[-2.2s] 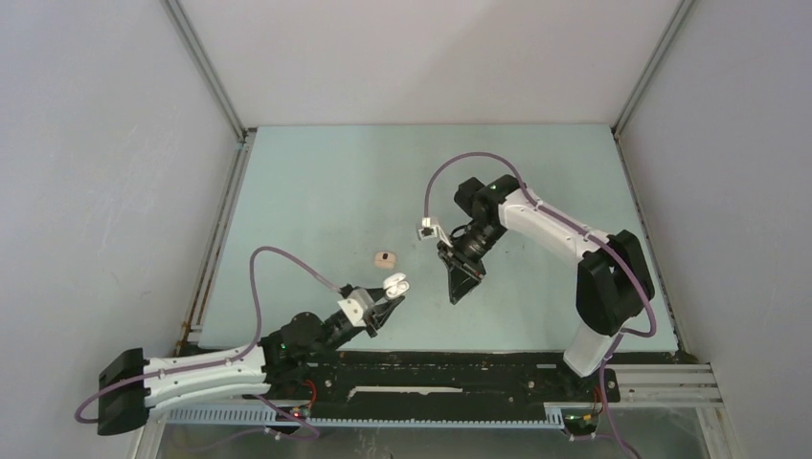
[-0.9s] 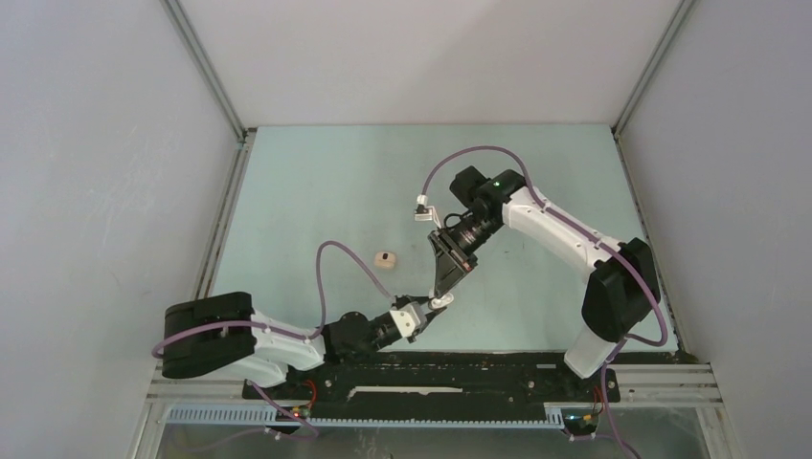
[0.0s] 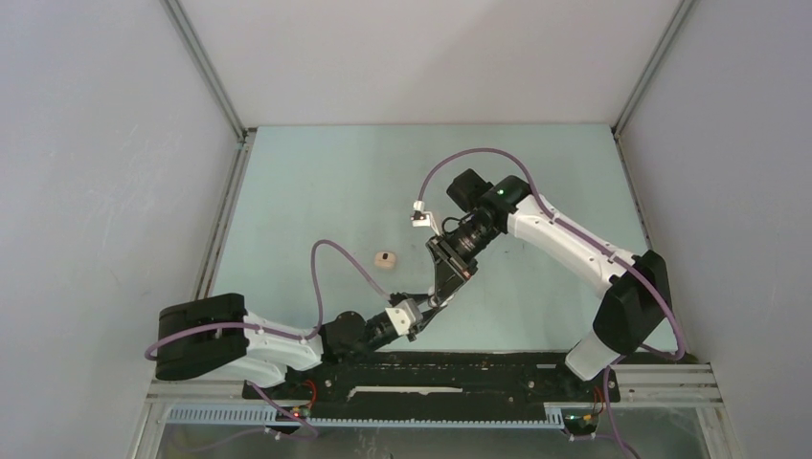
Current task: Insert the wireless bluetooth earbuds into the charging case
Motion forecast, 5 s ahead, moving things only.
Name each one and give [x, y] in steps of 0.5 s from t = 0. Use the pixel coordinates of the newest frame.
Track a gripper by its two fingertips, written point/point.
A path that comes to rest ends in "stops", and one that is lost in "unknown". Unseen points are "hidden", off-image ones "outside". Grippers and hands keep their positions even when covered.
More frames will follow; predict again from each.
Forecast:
white charging case: [438, 298] [441, 298] [443, 298] [441, 295] [438, 291] [417, 276] [403, 273] stops
white earbud: hidden hidden hidden hidden [449, 298] [461, 308] [463, 309] stops
robot's left gripper: [443, 295]/[447, 302] [446, 296]/[450, 303] [446, 297]/[450, 303] [447, 297]/[450, 303] [442, 292]/[446, 298] [417, 279]/[423, 283] [405, 275]/[411, 280] stops
robot's right gripper: [437, 301]/[438, 300] [438, 301]/[439, 299] [439, 298]/[440, 297] [441, 295]/[441, 295] [447, 292]/[447, 292] [477, 292]/[477, 292] [481, 279]/[482, 277] [477, 305]/[475, 288] [468, 313]/[464, 297] stops

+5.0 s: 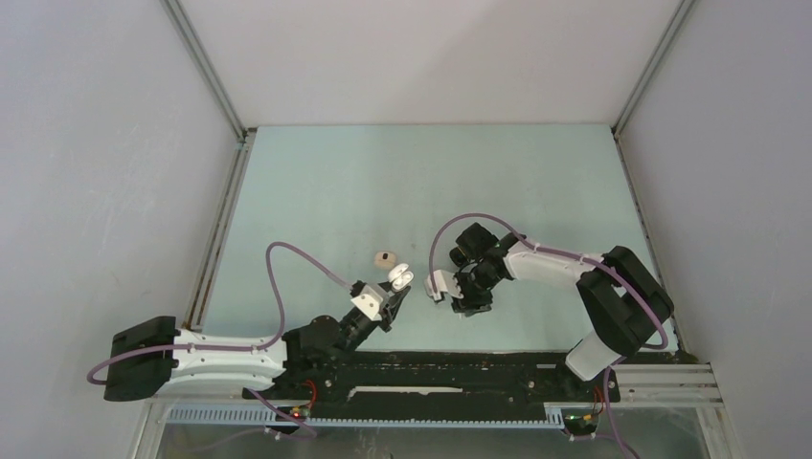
white charging case: [401, 276] [404, 278] [407, 280] [426, 275] [435, 271] [438, 273] stops
white earbud: [461, 314] hidden hidden hidden [482, 227] [461, 251] [448, 263] [438, 270] [435, 274] stops
robot's left gripper: [403, 280]/[409, 284] [404, 280]/[409, 285] [405, 281]/[410, 285] [430, 282]/[435, 287] [439, 274]/[444, 279] [444, 280]/[449, 285] stops
robot's right gripper: [466, 315]/[461, 302] [463, 313]/[459, 304] [464, 300]/[463, 295] [469, 241]/[469, 235] [480, 215]/[481, 209] [462, 252]/[461, 248] [452, 269]/[451, 266] [434, 275]/[433, 273] [433, 281]/[432, 279] stops

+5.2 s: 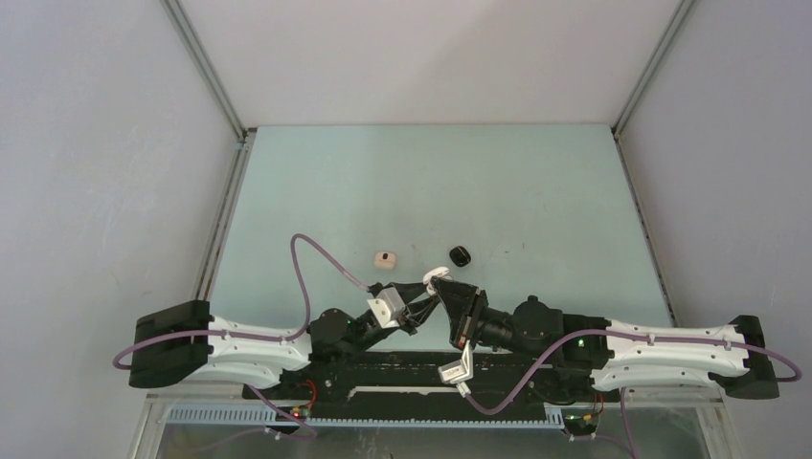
robot's right gripper: [432, 282]/[430, 281] [432, 285]/[431, 283] [429, 285]/[428, 283] [428, 287]/[427, 285] [428, 286]/[426, 284] [429, 286]/[427, 284] [429, 286]/[428, 285] [430, 288]/[428, 287] [437, 290]/[431, 287] [449, 290]/[438, 282] [499, 288]/[499, 249]

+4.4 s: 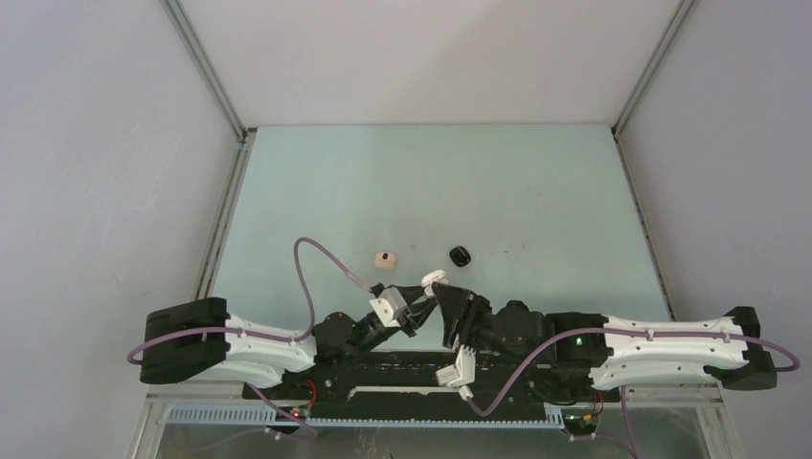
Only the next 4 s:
white charging case: [434, 282] [433, 282] [452, 292] [474, 303] [468, 293] [461, 289] [458, 282] stops
white earbud: hidden [430, 288] [450, 298] [471, 308] hidden hidden hidden hidden hidden
robot's left gripper: [440, 286]/[445, 293] [439, 285]/[444, 291] [460, 299]/[463, 306] [478, 314]/[480, 321] [468, 292]/[472, 297] [459, 297]/[464, 298] [443, 286]/[468, 288] [381, 245]/[415, 250] [296, 216]/[336, 214]
robot's right gripper: [441, 291]/[432, 286] [494, 288]/[489, 251] [489, 309]/[484, 278] [482, 330]/[474, 298] [491, 296]/[498, 263] [495, 269]/[511, 246] [498, 263]/[517, 241] [507, 239]/[535, 222] [514, 195]/[548, 188]

